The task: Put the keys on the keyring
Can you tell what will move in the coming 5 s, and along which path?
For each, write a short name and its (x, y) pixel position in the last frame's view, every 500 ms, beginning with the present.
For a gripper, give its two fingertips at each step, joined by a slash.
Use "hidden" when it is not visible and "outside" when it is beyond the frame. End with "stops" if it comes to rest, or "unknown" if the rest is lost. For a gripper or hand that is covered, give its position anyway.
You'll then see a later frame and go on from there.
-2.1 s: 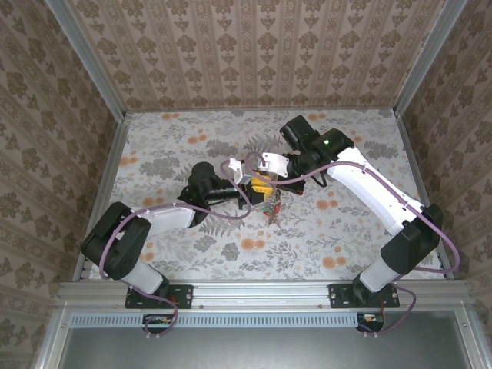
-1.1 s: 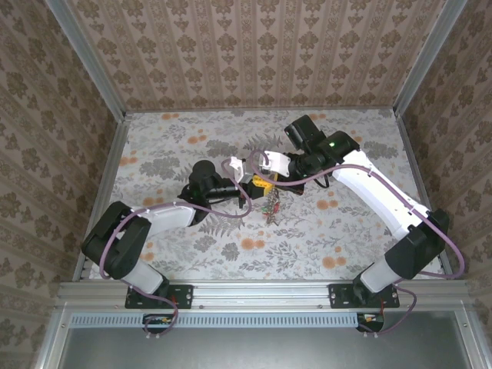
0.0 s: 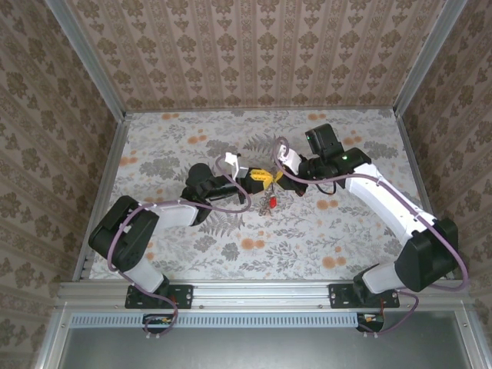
key with solid red tag: (273, 201) (277, 201) (277, 201) (276, 200) (276, 199) (276, 200) (276, 202) (279, 206) (278, 207) (278, 206) (283, 199)
key with red and white tag: (262, 212) (268, 213) (270, 213) (269, 213) (268, 213) (269, 214) (271, 214) (278, 214) (276, 220) (275, 218) (279, 214)
robot's left gripper: (272, 178)/(272, 178) (272, 177)/(272, 177) (272, 177)/(272, 177) (272, 177)/(272, 177) (272, 177)/(272, 177) (272, 178)/(272, 178) (272, 177)/(272, 178) (269, 180)/(271, 188) (272, 182)/(274, 190) (275, 185)/(275, 185) (276, 179)/(276, 179)
robot's right gripper: (274, 182)/(275, 181) (276, 181)/(278, 175) (279, 179)/(281, 172) (275, 179)/(276, 174) (274, 179)/(274, 176) (274, 179)/(274, 177) (275, 177)/(275, 177) (278, 184)/(279, 183) (278, 184)/(278, 184) (277, 184)/(277, 183) (280, 182)/(280, 180)

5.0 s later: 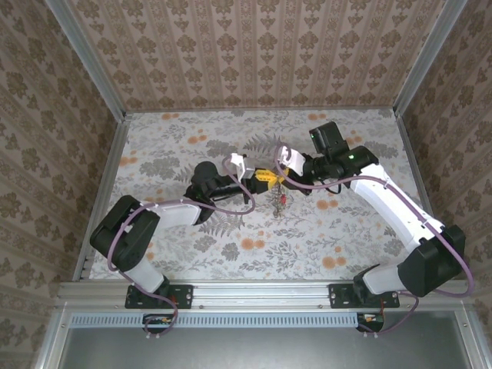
large metal keyring disc: (278, 194) (271, 191) (278, 188) (276, 191) (273, 194) (274, 193) (274, 193) (271, 187) (267, 183) stops
key with solid red tag: (283, 199) (279, 196) (282, 192) (280, 196) (278, 201) (278, 201) (278, 201) (274, 195) (272, 189) (274, 187) (277, 187)
key with red and white tag: (279, 214) (269, 210) (280, 207) (274, 210) (268, 214) (271, 213) (274, 213) (269, 207) (264, 202) (257, 203) (260, 204)
robot's left gripper: (276, 179)/(276, 179) (275, 174)/(275, 174) (273, 174)/(275, 183) (271, 176)/(273, 186) (273, 176)/(274, 183) (276, 177)/(276, 180) (276, 179)/(276, 179) (276, 175)/(276, 175) (275, 168)/(275, 168) (274, 166)/(274, 166) (273, 164)/(273, 164)
robot's right gripper: (280, 181)/(280, 180) (277, 177)/(278, 176) (279, 174)/(279, 174) (280, 181)/(280, 181) (279, 182)/(279, 181) (278, 182)/(278, 181) (277, 181)/(277, 181) (277, 178)/(278, 176) (273, 172)/(276, 167) (272, 170)/(273, 168) (270, 168)/(270, 167)

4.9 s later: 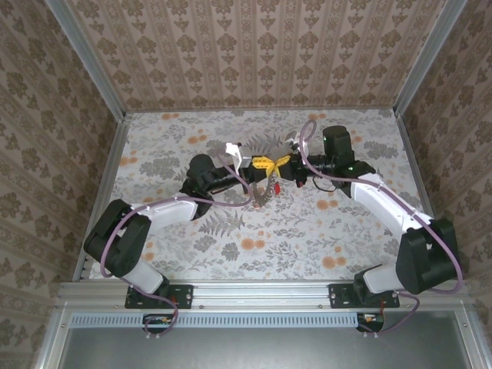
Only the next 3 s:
large metal keyring disc: (264, 183) (269, 186) (261, 190) (253, 202) (272, 218) (280, 221) (280, 221)
key with solid red tag: (277, 187) (280, 190) (270, 198) (262, 214) (282, 226) (286, 227) (286, 227)
key with red and white tag: (258, 204) (270, 206) (266, 208) (249, 222) (252, 238) stops
robot's left gripper: (274, 165)/(274, 165) (271, 160)/(271, 160) (260, 173)/(260, 173) (255, 190)/(255, 190) (294, 210)/(294, 213) (238, 167)/(249, 182) (164, 174)/(189, 180)
robot's right gripper: (272, 168)/(272, 168) (267, 165)/(268, 163) (282, 169)/(287, 163) (294, 178)/(301, 172) (309, 181)/(320, 176) (333, 174)/(348, 173) (331, 173)/(351, 173)

